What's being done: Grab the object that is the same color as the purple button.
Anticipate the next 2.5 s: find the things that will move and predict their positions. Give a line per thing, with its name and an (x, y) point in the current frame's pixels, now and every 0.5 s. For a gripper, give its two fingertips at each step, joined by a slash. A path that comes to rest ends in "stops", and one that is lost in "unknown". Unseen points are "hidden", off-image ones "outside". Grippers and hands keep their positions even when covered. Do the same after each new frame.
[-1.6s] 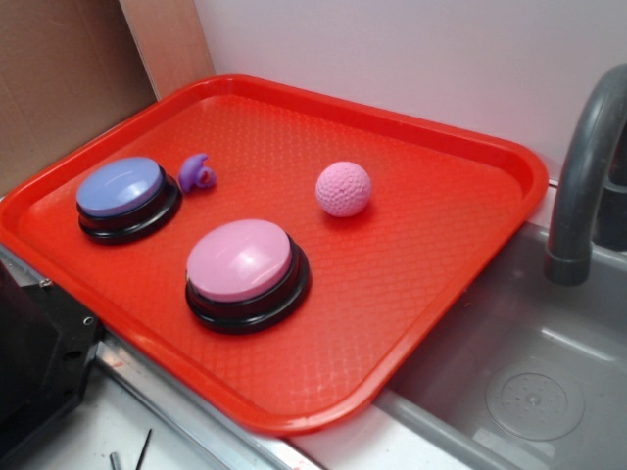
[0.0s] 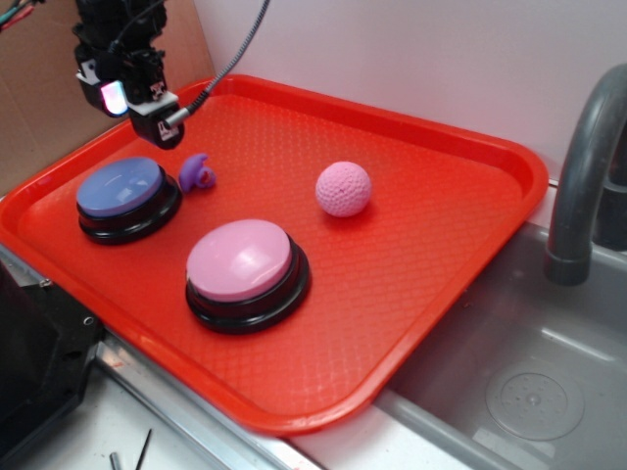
small purple toy: (196, 173) (196, 173) (196, 173) (194, 172) (177, 115) (161, 58)
robot's right gripper: (121, 116)/(165, 140) (151, 131)/(189, 158) (171, 163)/(206, 193) (179, 175)/(211, 200) (165, 162)/(192, 178) (149, 52)/(183, 59)

